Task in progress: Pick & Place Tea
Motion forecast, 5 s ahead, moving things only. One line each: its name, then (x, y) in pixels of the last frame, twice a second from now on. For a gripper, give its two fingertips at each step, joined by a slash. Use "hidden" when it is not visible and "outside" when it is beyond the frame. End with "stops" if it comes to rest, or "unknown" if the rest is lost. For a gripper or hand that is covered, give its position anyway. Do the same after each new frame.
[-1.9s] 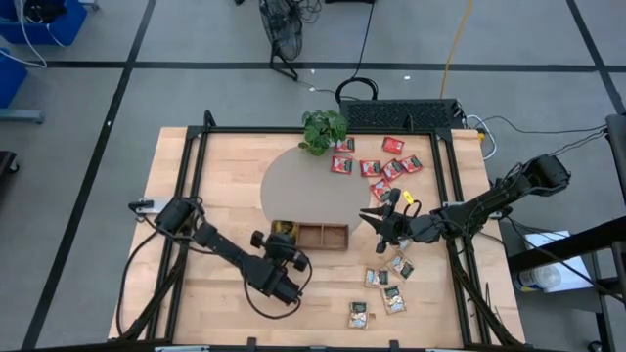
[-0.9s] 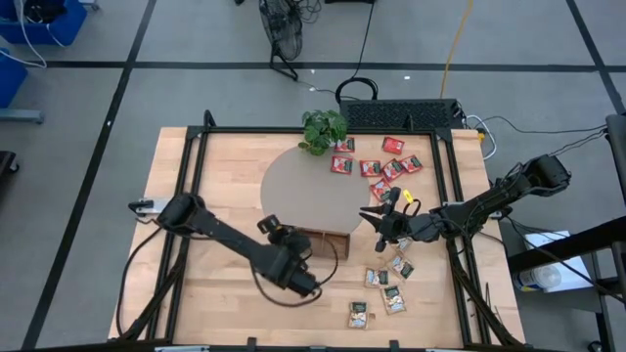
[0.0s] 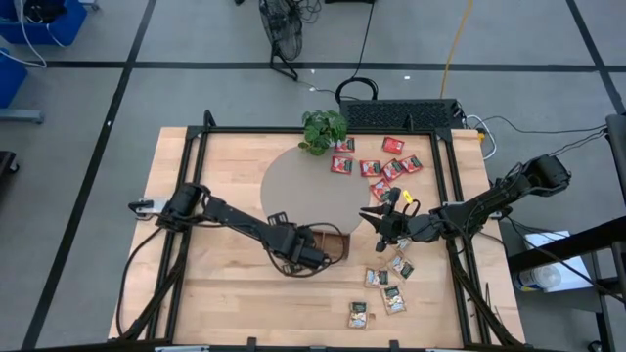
robot's left gripper: (287, 240)/(287, 240) (295, 234)/(296, 235) (285, 225)/(285, 228) (260, 222)/(260, 223) (257, 216)/(257, 217) stops
robot's right gripper: (359, 212)/(360, 209) (359, 212)/(360, 209) (359, 212)/(360, 209) (360, 219)/(360, 216) (369, 227)/(369, 224) (378, 229)/(377, 226) (377, 230)/(376, 226) (369, 234)/(368, 231) (364, 235)/(363, 232) (358, 237)/(357, 234) (356, 231)/(356, 227)

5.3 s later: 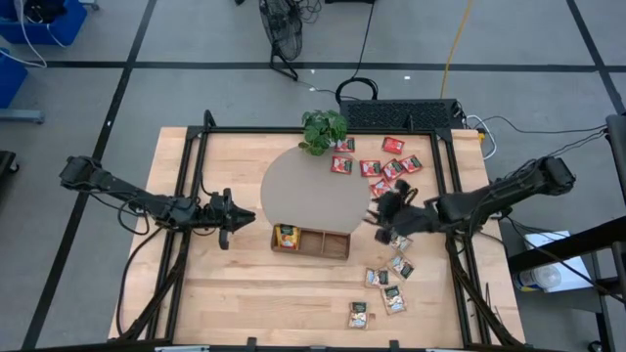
beige tea packet: (399, 241) (399, 241) (398, 241) (397, 241) (373, 222) (342, 218) (310, 229) (307, 234) (308, 241) stops
robot's right gripper: (368, 210)/(372, 201) (400, 240)/(411, 233) (397, 245)/(407, 240) (401, 244)/(404, 242) (375, 228)/(375, 227) (335, 223)/(335, 223) (315, 229)/(315, 229) (312, 231)/(313, 229) (311, 234)/(312, 225) (314, 242)/(311, 232) (308, 242)/(303, 232)

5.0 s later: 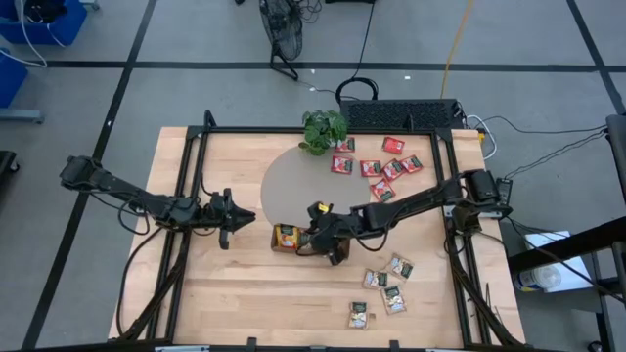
robot's right gripper: (308, 242)/(303, 232) (305, 247)/(299, 235) (306, 241)/(301, 232) (307, 234)/(307, 233) (317, 239)/(317, 239) (320, 249)/(320, 249) (322, 243)/(322, 243) (316, 231)/(316, 231) (312, 234)/(311, 231) (319, 238)/(317, 226) (322, 232)/(322, 231)

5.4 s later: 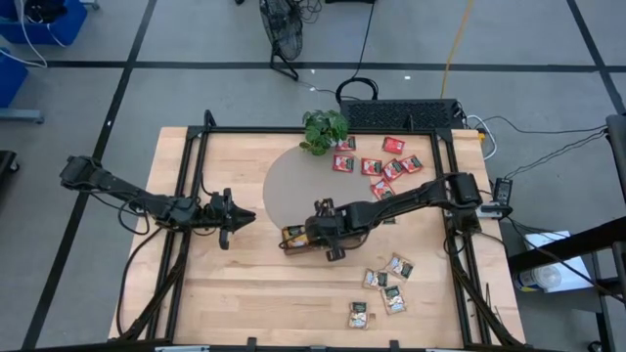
beige tea packet: hidden hidden (317, 214) (318, 209) (319, 204) (318, 200) (318, 198) (318, 198) (318, 198) (316, 197) (309, 200)
robot's left gripper: (257, 215)/(257, 218) (257, 215)/(257, 218) (256, 214)/(255, 216) (255, 211)/(254, 214) (252, 192)/(253, 195) (257, 181)/(258, 183) (309, 175)/(311, 178) (311, 188)/(313, 193) (311, 186)/(316, 198) (317, 191)/(318, 192) (313, 189)/(313, 190)
robot's right gripper: (318, 231)/(318, 230) (313, 222)/(313, 222) (322, 210)/(322, 210) (321, 203)/(321, 203) (322, 198)/(322, 198) stops

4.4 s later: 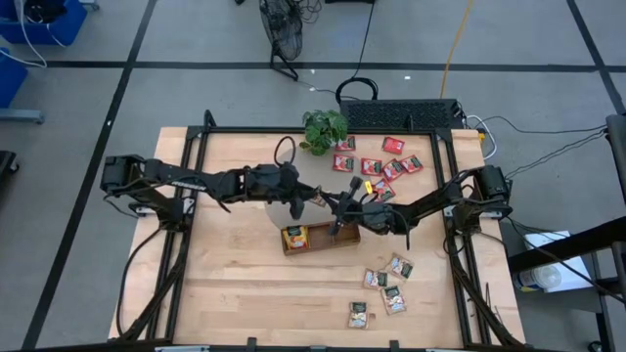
beige tea packet: (318, 198) (310, 197) (306, 214) hidden (319, 228) (320, 229) hidden hidden (319, 229) stops
robot's left gripper: (315, 188)/(317, 192) (313, 190)/(314, 191) (307, 210)/(307, 210) (320, 221)/(320, 221) (323, 223)/(323, 223) (323, 215)/(323, 215) (323, 222)/(324, 224) (325, 219)/(325, 224) (321, 213)/(321, 218) (323, 207)/(324, 212) (338, 203)/(338, 208)
robot's right gripper: (320, 193)/(320, 193) (320, 194)/(321, 194) (332, 181)/(332, 181) (351, 172)/(351, 172) (356, 172)/(356, 172) (357, 174)/(357, 174) (357, 174)/(357, 174) (357, 174)/(357, 174) (354, 200)/(355, 198) (378, 213)/(383, 206) (378, 216)/(378, 215)

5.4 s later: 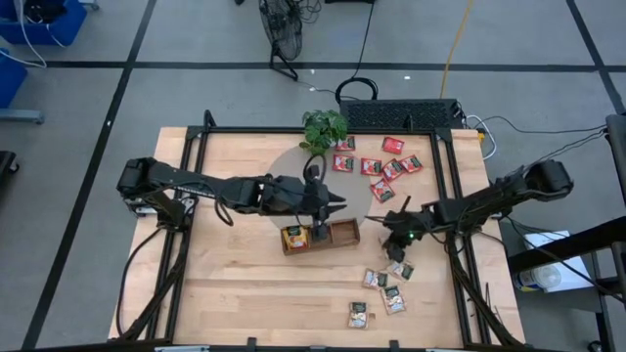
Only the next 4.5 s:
beige tea packet: hidden hidden hidden hidden hidden hidden hidden (396, 236) (390, 243) (379, 234)
robot's left gripper: (347, 198)/(348, 203) (350, 197)/(351, 202) (345, 200)/(345, 205) (318, 191)/(318, 195) stops
robot's right gripper: (385, 245)/(385, 245) (386, 220)/(386, 220) (418, 203)/(418, 203) (420, 205)/(420, 205) (376, 210)/(376, 210) (412, 184)/(412, 184) (414, 213)/(414, 213) (362, 226)/(362, 226) (398, 252)/(398, 252) (382, 224)/(382, 224)

